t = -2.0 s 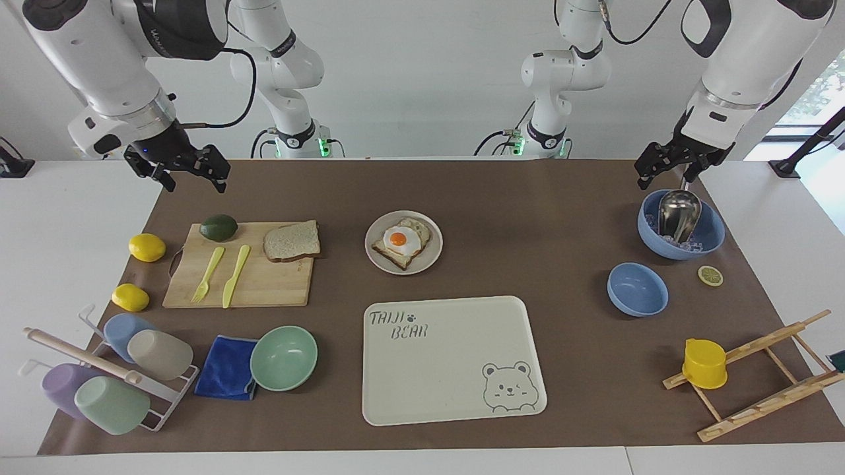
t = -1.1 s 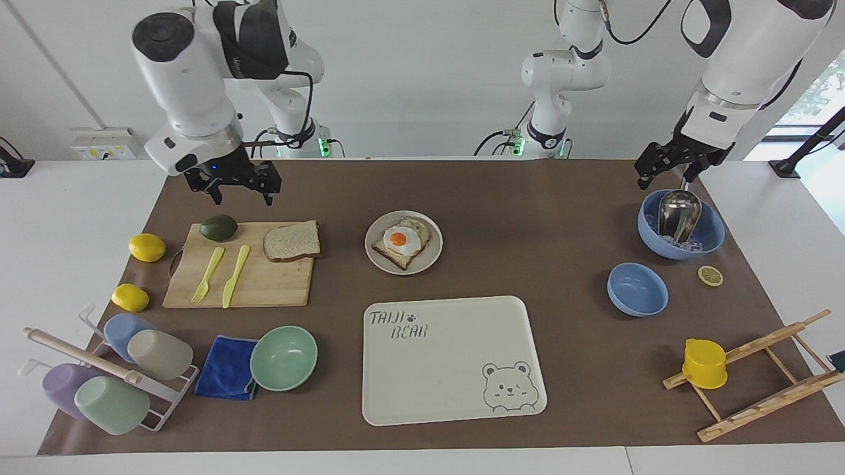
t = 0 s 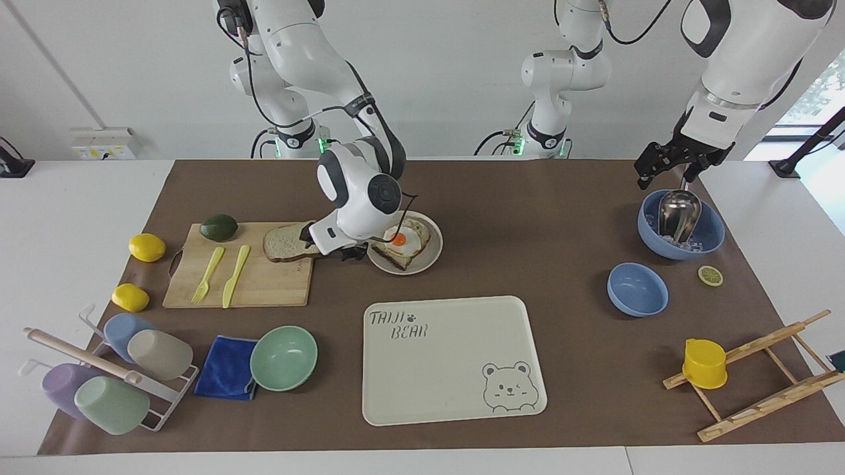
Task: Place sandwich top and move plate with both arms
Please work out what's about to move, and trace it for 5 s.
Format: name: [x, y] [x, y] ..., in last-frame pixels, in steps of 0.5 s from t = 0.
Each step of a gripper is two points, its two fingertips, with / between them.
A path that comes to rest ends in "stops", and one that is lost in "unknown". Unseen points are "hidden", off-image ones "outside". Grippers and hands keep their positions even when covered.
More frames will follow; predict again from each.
plain bread slice: [292, 240] [292, 240] [292, 240] [292, 240] [292, 240] [292, 240] [292, 240] [289, 240] [290, 237] [327, 223] [368, 223]
robot's left gripper: [645, 185]/[688, 179] [646, 185]/[688, 179] [649, 185]/[691, 178] [649, 185]/[691, 178] [649, 185]/[691, 178] [649, 185]/[691, 178] [649, 186]/[691, 178] [649, 186]/[691, 179] [647, 189]/[689, 182] [637, 196]/[678, 189] [632, 194]/[672, 189]
robot's right gripper: [308, 246]/[341, 257] [312, 241]/[342, 253] [307, 240]/[337, 251] [308, 242]/[329, 250] [304, 242]/[325, 250] [303, 243]/[321, 250] [304, 243]/[320, 249] [308, 242]/[317, 246] [310, 237]/[313, 238] [345, 214]/[348, 215] [386, 219]/[388, 220]

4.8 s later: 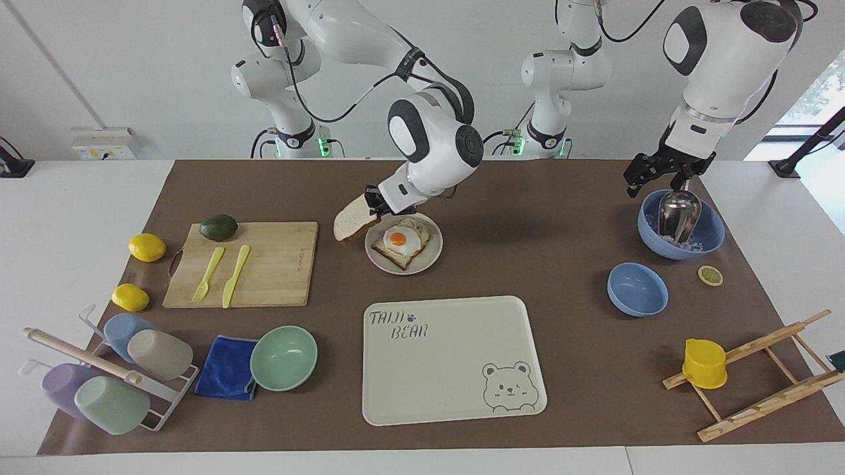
plain bread slice: [357, 216] [380, 230] [396, 239] [398, 245] stops
robot's left gripper: [634, 194]/[674, 188] [629, 196]/[668, 190] [625, 194]/[664, 189] [606, 201]/[644, 197] [581, 207]/[618, 206] [553, 213]/[588, 215] [508, 233]/[542, 235] [461, 251]/[494, 253] [444, 251]/[476, 254] [434, 246]/[460, 249] [437, 248]/[448, 249]
robot's right gripper: [372, 213]/[374, 213] [396, 225]/[399, 226] [416, 233]/[418, 234] [414, 245]/[421, 247] [412, 240]/[444, 254] [324, 244]/[363, 256] [229, 187]/[273, 192] [216, 175]/[261, 178] [204, 178]/[249, 178] [195, 178]/[240, 178] [179, 177]/[226, 178]

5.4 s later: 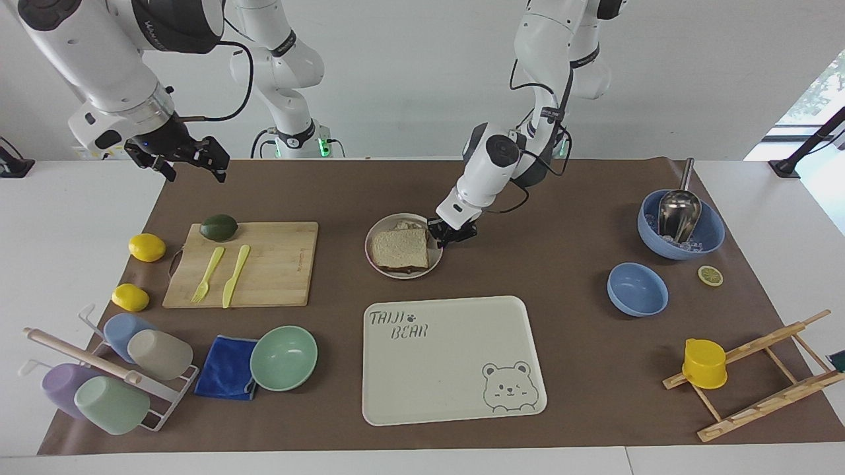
plain bread slice: [400, 248] [403, 253] [434, 274] [455, 327] [454, 360] stops
round white plate: [404, 245] [407, 249] [435, 268] [452, 319] [450, 352] stops
toast with fried egg: [403, 245] [405, 249] [434, 269] [451, 319] [449, 352] stops
robot's left gripper: [438, 246]/[440, 246] [441, 248]/[442, 248] [479, 262]/[480, 262] [490, 306]/[492, 305] [494, 340]/[495, 339] [484, 338]/[485, 338] [487, 339]/[511, 333] [538, 329]/[568, 319] [595, 277]/[630, 267] [636, 212]/[677, 209] [628, 176]/[670, 176]

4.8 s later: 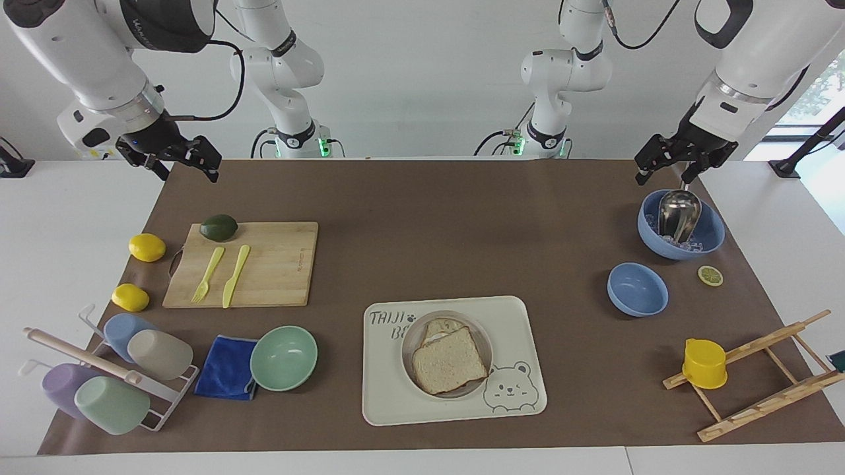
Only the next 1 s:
robot's left gripper: [643, 181]/[685, 180] [626, 186]/[668, 186] [624, 190]/[667, 190]

